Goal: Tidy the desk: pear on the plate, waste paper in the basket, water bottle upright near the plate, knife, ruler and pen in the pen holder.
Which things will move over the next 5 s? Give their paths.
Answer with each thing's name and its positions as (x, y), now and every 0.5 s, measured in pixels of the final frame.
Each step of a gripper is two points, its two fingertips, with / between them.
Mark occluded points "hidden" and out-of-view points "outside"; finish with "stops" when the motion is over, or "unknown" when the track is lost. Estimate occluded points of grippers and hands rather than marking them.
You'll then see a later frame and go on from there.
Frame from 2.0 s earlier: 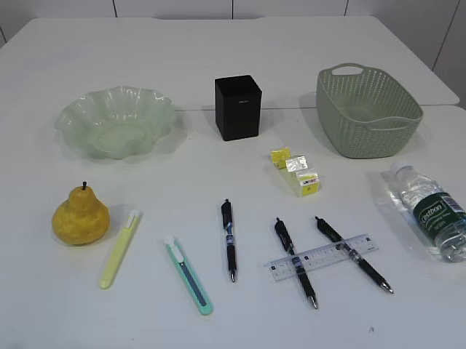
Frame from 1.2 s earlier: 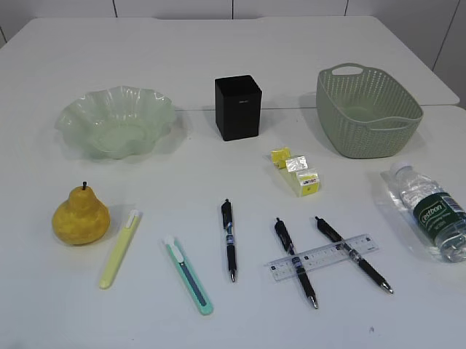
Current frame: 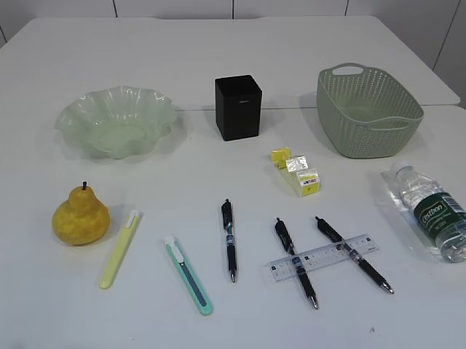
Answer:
robot's left gripper: outside outside outside outside outside outside outside outside (18, 132)/(53, 143) (56, 167)/(88, 181) (60, 185)/(90, 200)

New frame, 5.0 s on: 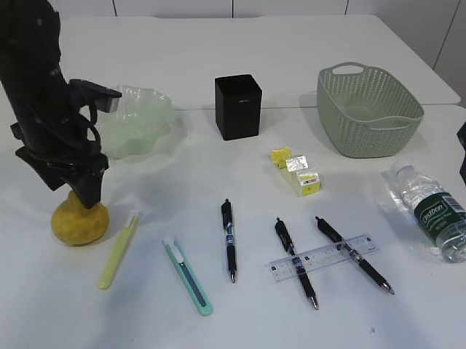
yellow pear: (80, 217) (80, 217) (80, 217) (80, 217) (80, 219) (78, 220) (75, 222) (83, 201) (86, 168) (90, 135) (88, 100)
robot's left gripper: (61, 187)/(90, 202) (66, 191)/(95, 205) (68, 195)/(96, 209) (68, 196)/(94, 210) (70, 200)/(87, 209) (71, 200)/(86, 208) (64, 205)/(79, 213) (74, 179)/(90, 186) (85, 137)/(102, 143) (81, 111)/(98, 118) (70, 79)/(88, 87)

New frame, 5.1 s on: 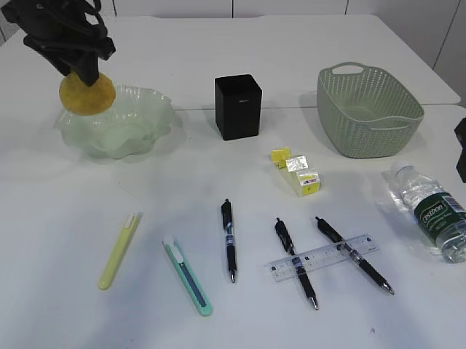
yellow pear: (87, 92) (80, 69) (95, 85) (114, 100) (110, 115) (111, 127) (111, 128) stops
robot's left gripper: (71, 71)/(89, 78) (64, 50)/(83, 55) (83, 70)/(100, 74) (101, 87)/(117, 89) (98, 100)/(114, 102) (100, 113)/(115, 115) (100, 113)/(115, 115) (100, 113)/(115, 115) (102, 120)/(119, 121) (103, 121)/(123, 123) (102, 123)/(123, 124)

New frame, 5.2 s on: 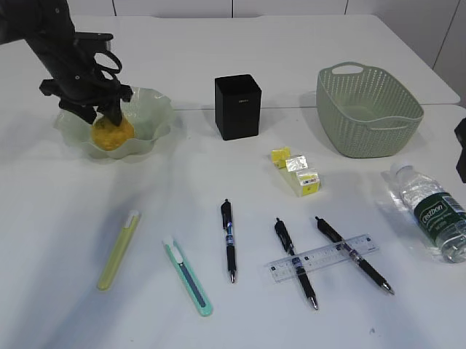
robot's left gripper: (99, 119)/(120, 120) (80, 104)/(103, 107) (55, 86)/(79, 89) (21, 29)/(39, 31) outside outside outside outside outside outside outside/(2, 157)
robot's right gripper: outside outside outside (462, 173)/outside (458, 173)/outside (457, 173)/outside (456, 173)/outside (454, 174)/outside (457, 179)/outside (459, 183)/outside (410, 169)/(456, 169)

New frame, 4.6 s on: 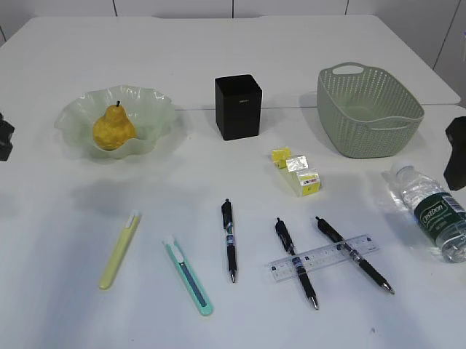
robot's left gripper: outside/(1, 150) outside/(1, 157) outside outside outside outside outside stops
robot's right gripper: (458, 183)/outside (403, 167)/(448, 167) (379, 149)/(420, 147) (356, 130)/(394, 128) (318, 139)/(351, 131) (303, 142)/(335, 135) (294, 149)/(323, 143) (291, 153)/(320, 147) (283, 155)/(312, 150) (278, 157)/(306, 152) (279, 156)/(307, 151)

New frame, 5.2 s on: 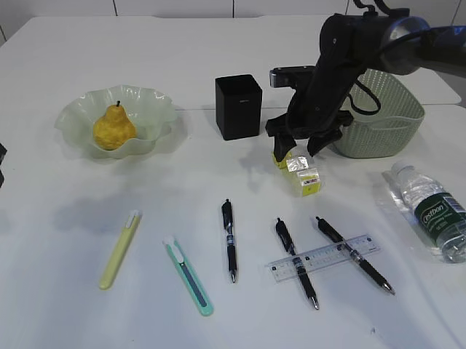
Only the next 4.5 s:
yellow and silver waste paper: (297, 172) (297, 172) (297, 172) (299, 172) (300, 172) (300, 164) (299, 151) (298, 138) (304, 117) (316, 89)
robot's right gripper: (279, 157)/(307, 152) (280, 166)/(308, 160) (283, 165)/(305, 161) (287, 165)/(303, 162) (289, 166)/(305, 163) (288, 154)/(304, 150) (288, 146)/(304, 143) (286, 132)/(302, 129) (294, 116)/(310, 113) (307, 84)/(324, 82)

